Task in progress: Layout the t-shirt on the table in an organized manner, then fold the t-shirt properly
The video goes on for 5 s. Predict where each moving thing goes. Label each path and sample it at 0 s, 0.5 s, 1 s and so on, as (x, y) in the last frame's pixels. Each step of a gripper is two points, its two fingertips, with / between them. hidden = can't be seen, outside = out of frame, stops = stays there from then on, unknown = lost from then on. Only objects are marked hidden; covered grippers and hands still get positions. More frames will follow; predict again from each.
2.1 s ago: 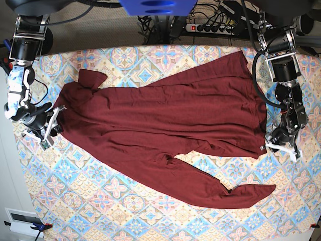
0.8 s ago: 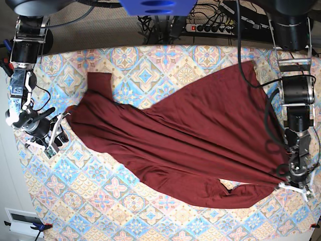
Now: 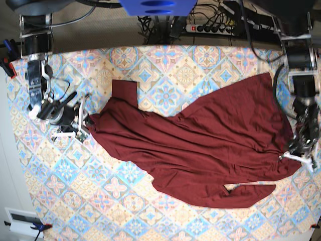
dark red long-sleeved t-shirt: (206, 145) (207, 145) (207, 145) (207, 145) (208, 143) (210, 139) (211, 135) (214, 131) (217, 129) stops
robot's left gripper: (298, 156)/(294, 158) (272, 106)/(264, 111) (280, 93)/(271, 99) (270, 86)/(264, 91) (262, 77)/(259, 78) (258, 63)/(257, 63) (273, 52)/(273, 52) (295, 56)/(295, 56) (304, 83)/(303, 83) outside outside
robot's right gripper: (89, 121)/(84, 125) (95, 109)/(91, 114) (96, 108)/(92, 113) (97, 109)/(92, 114) (96, 110)/(92, 114) (96, 109)/(92, 114) (97, 109)/(93, 114) (99, 108)/(95, 113) (125, 121)/(121, 127) (119, 148)/(114, 152) (128, 145)/(118, 153)

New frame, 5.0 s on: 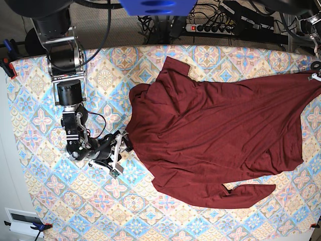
dark red long-sleeved t-shirt: (217, 131) (217, 131) (217, 131) (204, 136) (191, 142) (186, 145) (181, 148) (179, 148) (179, 148) (177, 148) (167, 146)
robot's left gripper: outside outside outside outside (299, 104)/(299, 104) (292, 104)/(291, 104) (286, 105)/(286, 105) (286, 105)/(285, 105) (286, 105)/(285, 106) (285, 105)/(285, 105) (256, 109)/(255, 109)
robot's right gripper: (128, 145)/(118, 153) (141, 140)/(132, 147) (140, 142)/(136, 145) (110, 159)/(110, 159) (76, 179)/(75, 180) (70, 168)/(63, 171) (90, 128)/(84, 133) (92, 126)/(86, 128) (95, 131)/(89, 134) (89, 131)/(89, 131) (55, 131)/(55, 131)

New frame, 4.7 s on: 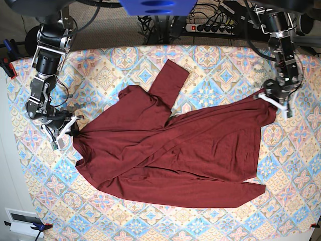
dark red long-sleeved t-shirt: (176, 148) (160, 145) (160, 144) (161, 144) (161, 144) (162, 144) (163, 141) (164, 139) (150, 133) (150, 129) (151, 130)
robot's left gripper: (272, 106)/(271, 106) (238, 111)/(238, 111) (248, 95)/(238, 94) (202, 82)/(192, 82) (168, 83)/(158, 82) (161, 81)/(161, 81) (230, 83)/(230, 83) (262, 81)/(262, 81) (254, 72)/(254, 72) (256, 62)/(256, 61) (264, 70)/(250, 63)
robot's right gripper: (77, 130)/(77, 130) (46, 131)/(46, 131) (45, 131)/(45, 131) (45, 130)/(45, 130) (45, 130)/(45, 130) (45, 130)/(44, 130) (43, 125)/(42, 125) (42, 117)/(41, 117) (26, 102)/(25, 102) (25, 99)/(24, 100) (25, 99)/(23, 100)

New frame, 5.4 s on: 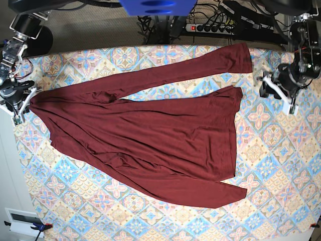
dark red long-sleeved t-shirt: (151, 130) (151, 130) (152, 130) (155, 128) (154, 127) (151, 126) (151, 128) (148, 126) (145, 123) (146, 119) (146, 118)
robot's left gripper: (270, 99)/(258, 97) (232, 102)/(222, 101) (224, 83)/(223, 83) (215, 62)/(214, 62) (226, 61)/(221, 57) (254, 84)/(248, 81) (255, 112)/(249, 112) (232, 101)/(227, 100) (211, 83)/(210, 82) (227, 62)/(226, 62) (250, 75)/(238, 68)
robot's right gripper: (29, 107)/(26, 108) (33, 110)/(31, 111) (34, 110)/(31, 111) (45, 112)/(42, 113) (74, 109)/(71, 110) (77, 101)/(75, 102) (75, 99)/(72, 100) (65, 93)/(62, 95) stops

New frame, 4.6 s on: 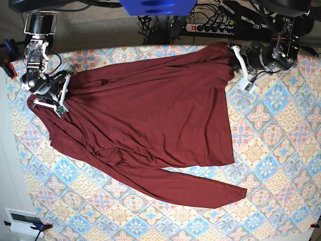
dark red long-sleeved t-shirt: (146, 118) (146, 118) (146, 118) (146, 118) (147, 119) (157, 126) (169, 134) (176, 139) (178, 139) (180, 138) (184, 133)
robot's left gripper: (231, 67)/(230, 67) (262, 87)/(249, 81) (249, 132)/(239, 136) (230, 148)/(220, 154) (211, 155)/(211, 155) (242, 182)/(241, 183) (281, 210)/(280, 210) (273, 173)/(260, 178) (272, 129)/(259, 131) (255, 122)/(254, 122) (268, 98)/(267, 97)
robot's right gripper: (65, 93)/(62, 95) (65, 93)/(62, 95) (65, 94)/(62, 95) (65, 94)/(62, 95) (65, 94)/(62, 95) (65, 108)/(62, 110) (68, 110)/(65, 112) (69, 110)/(67, 112) (77, 108)/(74, 110) (81, 108)/(79, 110) (82, 106)/(79, 109)

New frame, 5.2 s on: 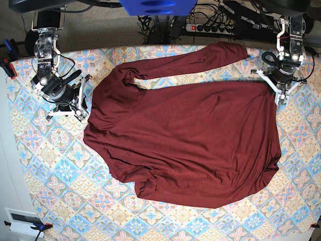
dark red long-sleeved t-shirt: (186, 131) (187, 129) (189, 127) (189, 126) (187, 127) (176, 130) (170, 130) (166, 130) stops
robot's left gripper: (272, 93)/(271, 93) (273, 89)/(273, 89) (275, 78)/(265, 77) (276, 77)/(266, 77) (276, 83)/(266, 83) (273, 85)/(263, 86) (264, 83)/(254, 85) (250, 107)/(242, 111) (250, 101)/(243, 105) (243, 98)/(236, 101) (248, 91)/(247, 91)
robot's right gripper: (82, 106)/(79, 109) (107, 98)/(105, 101) (89, 132)/(83, 136) (90, 138)/(85, 141) (88, 137)/(88, 137) (51, 142)/(50, 142) (45, 144)/(41, 145) stops

